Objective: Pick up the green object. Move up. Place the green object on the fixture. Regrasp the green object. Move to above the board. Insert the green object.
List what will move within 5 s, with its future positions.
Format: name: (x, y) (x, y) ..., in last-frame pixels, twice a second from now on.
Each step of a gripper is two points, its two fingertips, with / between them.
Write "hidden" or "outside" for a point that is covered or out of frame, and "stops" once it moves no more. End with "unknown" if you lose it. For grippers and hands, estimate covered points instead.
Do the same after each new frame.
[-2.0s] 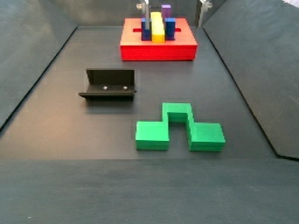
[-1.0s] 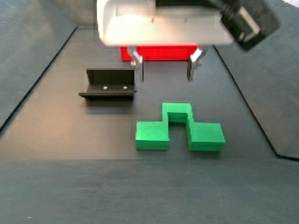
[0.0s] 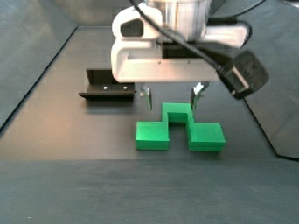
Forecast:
green arch-shaped block: (179, 129) (179, 129) (179, 129) (179, 129) (180, 129) (180, 129) (183, 125) (186, 121) (189, 117) (178, 109) (142, 76)
gripper: (149, 105)/(189, 106) (153, 113)/(191, 113) (155, 112)/(193, 112) (156, 112)/(193, 112) (168, 113)/(185, 113) (168, 113)/(184, 113) (166, 114)/(183, 113) (168, 116)/(185, 115) (172, 100)/(191, 99) (161, 91)/(179, 91) (132, 58)/(152, 61)

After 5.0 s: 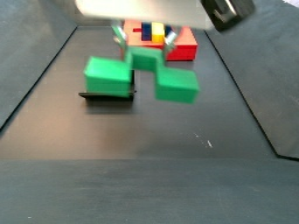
green arch-shaped block: (142, 76) (119, 56) (116, 50) (107, 55) (102, 61) (101, 66) (100, 72) (102, 74) (103, 77) stops
gripper: (132, 58)/(152, 61) (111, 39)/(132, 42) (106, 30)/(126, 28) (98, 39)/(115, 38) (93, 37)/(110, 37) (93, 46)/(108, 45) (92, 54)/(108, 53) (96, 59)/(110, 59) (80, 50)/(114, 50) (74, 28)/(109, 30) (75, 23)/(107, 27)

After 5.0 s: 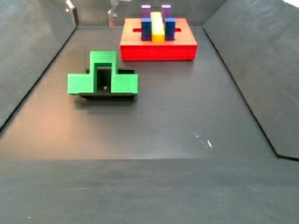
gripper: (75, 23)/(107, 27) (59, 28)/(96, 33) (65, 23)/(102, 28) (76, 26)/(111, 32) (79, 37)/(116, 42) (75, 29)/(114, 36) (78, 36)/(112, 39) (78, 45)/(111, 45) (85, 49)/(117, 48) (89, 58)/(121, 56) (84, 64)/(117, 62)

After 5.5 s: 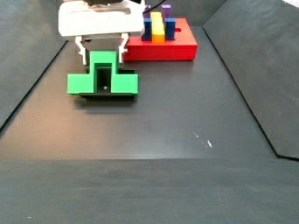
green arch-shaped block: (103, 77) (102, 76) (101, 75) (99, 74) (93, 52) hidden hidden hidden hidden hidden hidden
gripper: (87, 65)/(119, 63) (96, 63)/(110, 62) (95, 63)/(110, 62) (93, 61)/(108, 61) (86, 36)/(102, 36) outside outside outside outside outside outside

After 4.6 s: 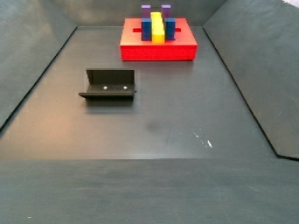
green arch-shaped block: hidden hidden (153, 0) (154, 1) (157, 2) (158, 3) (157, 6) (155, 8) (154, 9) (157, 7) (158, 5)

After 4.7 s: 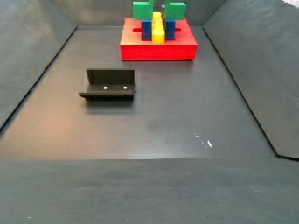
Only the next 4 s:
green arch-shaped block: (159, 6) (158, 4) (156, 4) (154, 3) (155, 5) (158, 9) (157, 13) (158, 17) (158, 18)
gripper: outside outside outside outside outside outside outside (151, 3)/(162, 3) (150, 4)/(162, 4)

